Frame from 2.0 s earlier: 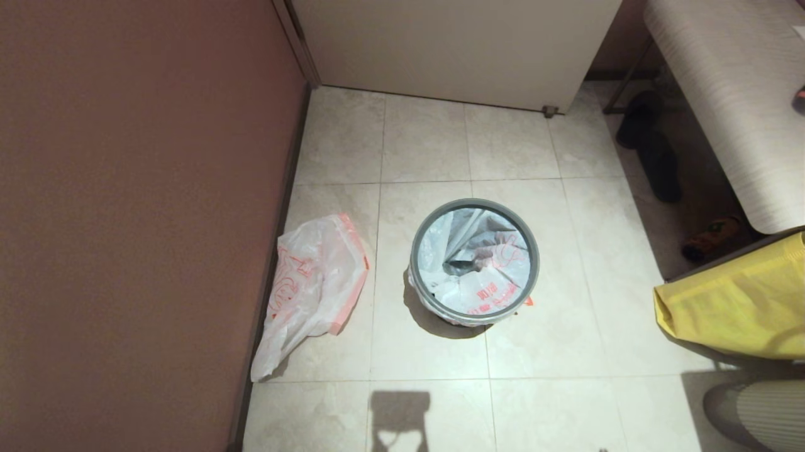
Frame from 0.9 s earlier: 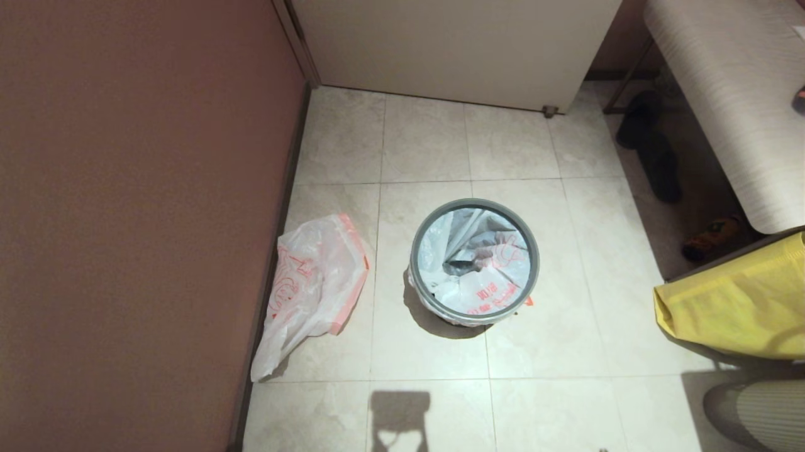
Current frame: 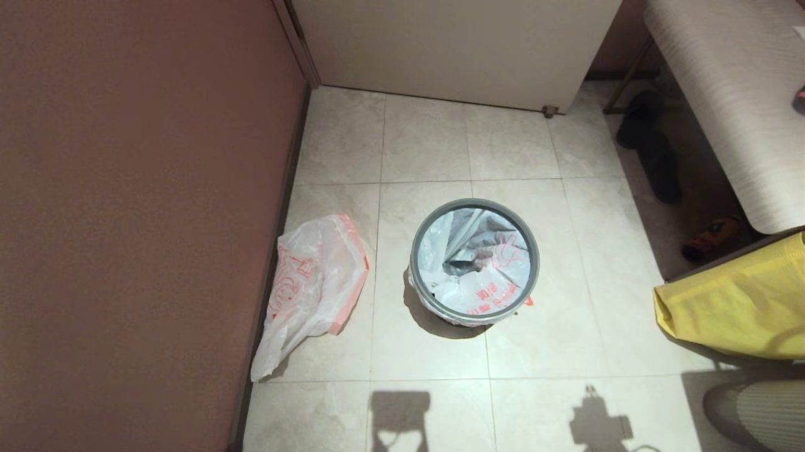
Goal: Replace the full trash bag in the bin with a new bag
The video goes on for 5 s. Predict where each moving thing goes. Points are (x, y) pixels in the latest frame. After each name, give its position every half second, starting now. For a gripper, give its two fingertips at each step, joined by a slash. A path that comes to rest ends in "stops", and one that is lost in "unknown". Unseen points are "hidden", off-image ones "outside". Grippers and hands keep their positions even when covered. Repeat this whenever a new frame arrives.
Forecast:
gray plastic ring: (475, 259) (475, 259) (475, 259) (475, 259) (475, 259) (474, 259) (473, 262) (472, 267) (498, 265) (593, 275) (658, 312)
robot's right gripper: outside (750, 250)/(752, 250) (630, 258)/(631, 257) (568, 261)/(569, 261) (519, 265)/(545, 257) (513, 263)/(554, 253) (529, 260)/(534, 259) (529, 244)/(535, 242) (556, 235)/(563, 234) (681, 255)/(688, 256) (746, 314)/(754, 316)

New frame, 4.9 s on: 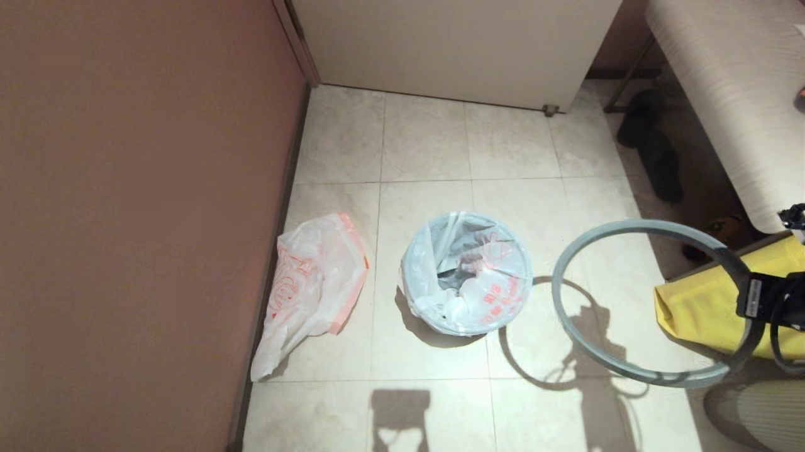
gray plastic ring: (659, 303) (653, 338) (632, 364) (615, 408) stops
robot's right gripper: (741, 297)/(750, 299) (728, 336)/(735, 338) (695, 362)/(701, 363) (679, 376)/(717, 383) (682, 367)/(743, 376) (728, 371)/(739, 372) (796, 377)/(798, 377) (745, 342)/(747, 342) (640, 302)/(641, 302) (572, 269)/(573, 269) (553, 284)/(554, 284)

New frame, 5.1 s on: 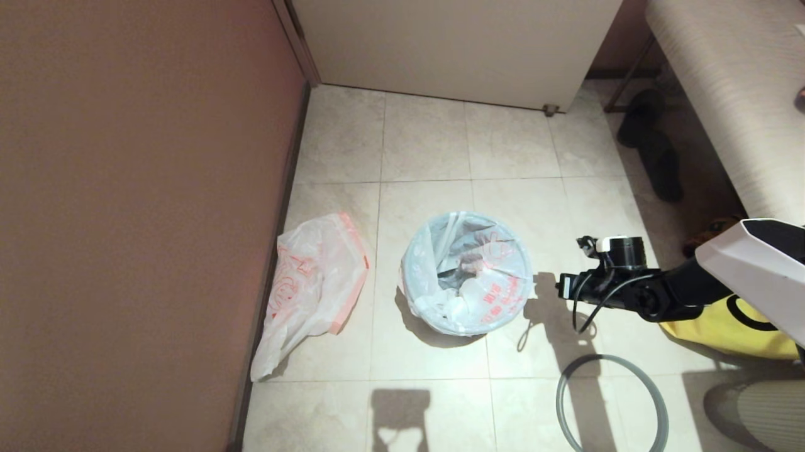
robot's right gripper: (558, 284)/(558, 284) (534, 274)/(556, 276) (518, 272)/(550, 274) (515, 281)/(550, 280) (527, 279)/(562, 280) (524, 276)/(558, 277) (525, 281)/(559, 277) (518, 286)/(551, 281) (508, 285)/(540, 279) (514, 285)/(548, 275) (536, 265)/(565, 257)

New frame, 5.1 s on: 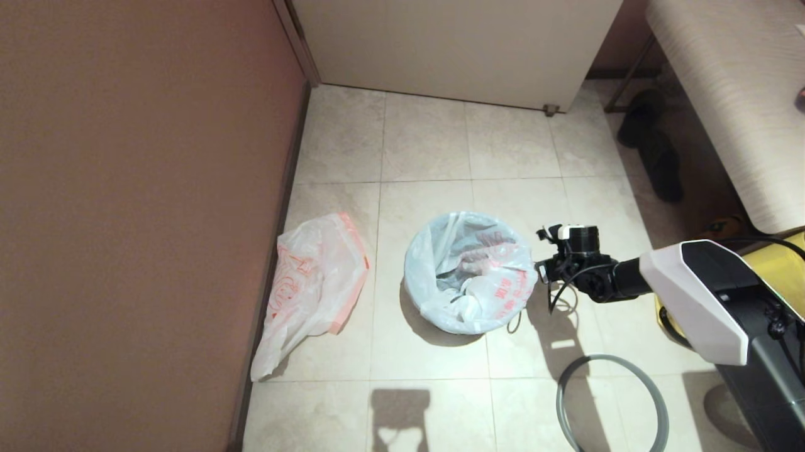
white trash bag with red print: (470, 272) (463, 274) (484, 272) (479, 268) (494, 269) (503, 268) (484, 259) (488, 259) (492, 258) (486, 259) (461, 272)
black trash bin: (468, 275) (463, 275) (479, 274) (476, 271) (491, 272) (500, 271) (485, 267) (488, 265) (489, 262) (483, 262) (461, 274)
robot's right gripper: (539, 262)/(566, 255) (536, 250)/(537, 249) (539, 239)/(540, 239) (544, 224)/(545, 224) (540, 233)/(541, 233) (519, 253)/(520, 253) (489, 240)/(489, 240) (491, 236)/(492, 236) (493, 230)/(493, 230) (491, 241)/(491, 242) (458, 255)/(459, 256)

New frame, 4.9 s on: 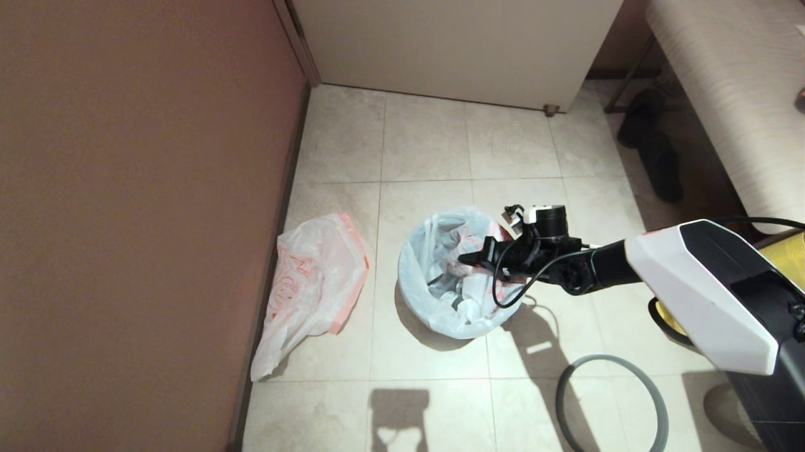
white trash bag with red print: (463, 271) (450, 275) (447, 276) (492, 267) (496, 256) (497, 253) (499, 250) (510, 252) (522, 253) (533, 255) (528, 245)
black trash bin: (463, 274) (451, 277) (447, 279) (489, 271) (496, 263) (496, 259) (497, 255) (507, 255) (523, 253) (530, 255) (525, 248)
robot's right gripper: (459, 256)/(460, 257) (465, 222)/(465, 223) (483, 208)/(483, 208) (488, 255)/(489, 256) (501, 227)/(501, 228) (505, 266)/(506, 266) (516, 201)/(517, 201) (514, 250)/(515, 250) (510, 271)/(511, 271) (520, 279)/(521, 279) (526, 230)/(527, 230)

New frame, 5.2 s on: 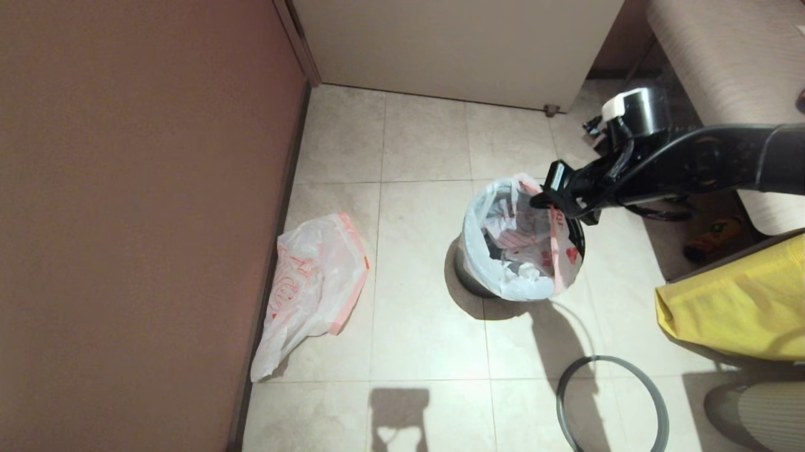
white trash bag with red print: (522, 239) (541, 246) (569, 219) (591, 191) (632, 170) (681, 153) (713, 156) (685, 202) (670, 238) (666, 246) (668, 247)
black trash bin: (521, 242) (545, 273) (559, 262) (559, 244) stops
robot's right gripper: (533, 200)/(534, 201) (564, 99)/(564, 100) outside outside outside outside outside outside (763, 160)/(778, 169) (772, 192)/outside (777, 256)/outside

